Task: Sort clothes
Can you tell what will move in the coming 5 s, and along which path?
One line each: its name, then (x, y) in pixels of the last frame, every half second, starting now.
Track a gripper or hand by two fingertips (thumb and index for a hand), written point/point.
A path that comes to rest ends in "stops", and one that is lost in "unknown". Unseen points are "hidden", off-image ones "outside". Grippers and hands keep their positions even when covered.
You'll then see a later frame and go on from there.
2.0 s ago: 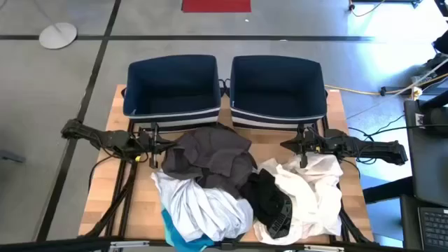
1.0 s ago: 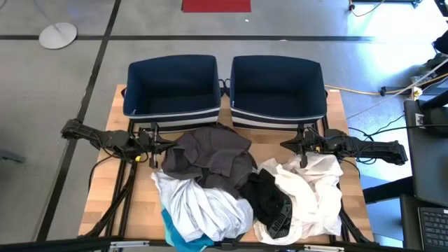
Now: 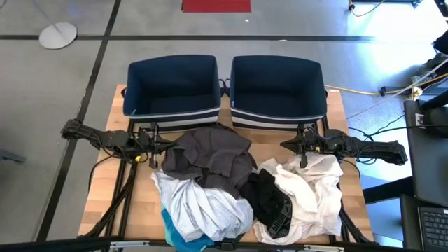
robot's left gripper: (176, 143)/(176, 144) (176, 143)/(176, 144) (174, 141)/(174, 141) (167, 130)/(167, 130) (195, 139)/(195, 139) (210, 146)/(210, 146) (211, 132)/(213, 142) (212, 145)/(215, 157) (205, 148)/(209, 159) (204, 150)/(206, 158) (210, 158)/(210, 159)

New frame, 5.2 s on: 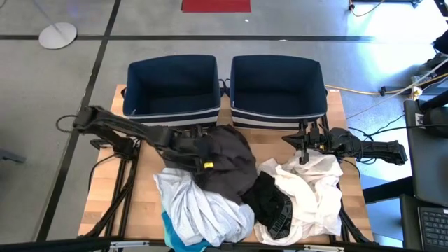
dark grey garment: (214, 160) (215, 151) (214, 124) (186, 87) (179, 81) (173, 75) (177, 83) (182, 92) (185, 94) stops
robot's left gripper: (212, 150)/(213, 150) (208, 122)/(208, 122) (191, 85)/(191, 86) (151, 40)/(152, 40) (101, 7)/(102, 7) outside (169, 40)/(169, 41) (178, 83)/(178, 83) (176, 83)/(180, 88) (184, 79)/(189, 86) (194, 139)/(195, 150)

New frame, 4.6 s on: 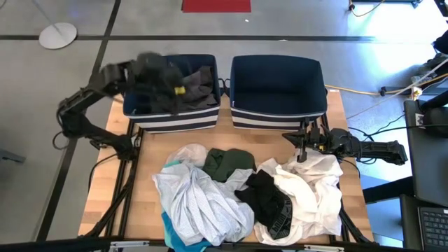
pale blue shirt: (204, 204) (204, 204) (204, 204) (204, 204) (204, 204) (204, 204) (204, 204) (207, 198) (211, 197) (216, 195) (219, 195)
robot's left gripper: (191, 91)/(194, 100) (192, 150)/(193, 160) (196, 175)/(197, 184) (197, 179)/(196, 189) (203, 160)/(205, 170) (205, 149)/(207, 157) (200, 147)/(202, 156) (198, 148)/(200, 157) (190, 178)/(189, 188) (196, 179)/(197, 188) (213, 168)/(213, 177)
robot's right gripper: (282, 134)/(282, 134) (283, 141)/(283, 140) (280, 149)/(280, 148) (255, 165)/(255, 164) (229, 175)/(227, 169) (219, 196)/(213, 182) (215, 192)/(210, 179) (239, 151)/(238, 139) (219, 190)/(214, 176) (215, 173)/(214, 160) (208, 175)/(206, 163)

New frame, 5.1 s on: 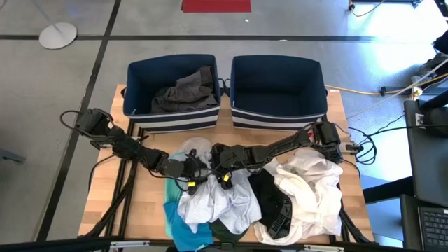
pale blue shirt: (219, 195) (218, 193) (221, 179) (227, 160) (230, 105) (220, 88) (209, 70) (199, 86) (196, 94) (198, 91) (199, 90)
human hand: outside outside outside outside outside outside (220, 251)/(227, 247) (210, 248)/(215, 240) (208, 250)/(212, 244) outside outside
robot's left gripper: (213, 168)/(213, 177) (212, 165)/(212, 175) (202, 140)/(203, 150) (192, 124)/(194, 136) (201, 136)/(202, 147) (199, 125)/(201, 136) (188, 115)/(193, 125) (186, 112)/(192, 122) (177, 104)/(185, 111) (180, 107)/(187, 115) (193, 122)/(196, 133)
robot's right gripper: (207, 175)/(204, 164) (208, 162)/(208, 160) (216, 141)/(216, 139) (227, 122)/(227, 120) (247, 78)/(248, 76) (265, 32)/(266, 30) (228, 21)/(230, 19) (190, 55)/(191, 53) (193, 77)/(194, 74) (211, 79)/(214, 67) (242, 121)/(242, 108)

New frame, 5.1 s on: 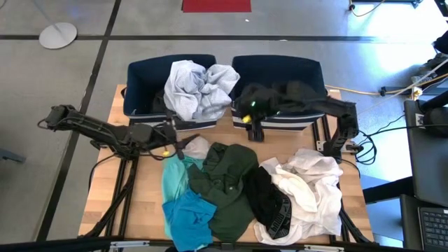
pale blue shirt: (199, 90) (199, 90) (199, 89) (197, 88) (191, 92) (187, 93) stops
robot's left gripper: (197, 123)/(200, 134) (219, 125)/(222, 134) (210, 86)/(217, 94) (186, 80)/(193, 86) (168, 94)/(174, 100) (164, 84)/(171, 90) (176, 90)/(181, 98) (185, 141)/(187, 150) (183, 181)/(185, 191) (180, 209)/(184, 218) (184, 207)/(185, 214)
robot's right gripper: (242, 128)/(242, 116) (261, 132)/(263, 119) (274, 131)/(277, 118) (272, 136)/(274, 123) (272, 136)/(274, 123) (271, 136)/(273, 123) (268, 137)/(270, 123) (253, 155)/(253, 142) (248, 160)/(249, 148) (249, 167)/(249, 155) (248, 168)/(249, 156)

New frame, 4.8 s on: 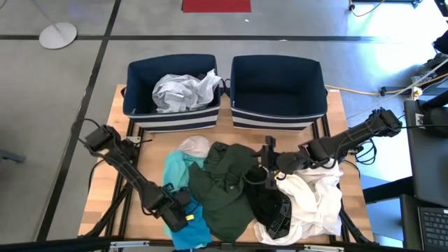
bright blue garment: (188, 221) (190, 223) (195, 193) (192, 144) (183, 86) (183, 75) (186, 88) stops
robot's left gripper: (181, 203)/(184, 213) (182, 212)/(182, 213) (186, 201)/(186, 201) (187, 132)/(187, 132) (169, 73)/(170, 73) (174, 69)/(175, 69) (176, 80)/(178, 81) (170, 81)/(176, 87) (183, 96)/(188, 103) (201, 153)/(201, 162) (211, 175)/(211, 185)
robot's right gripper: (249, 169)/(249, 157) (250, 173)/(251, 161) (255, 176)/(256, 163) (255, 169)/(256, 156) (255, 166)/(257, 154) stops

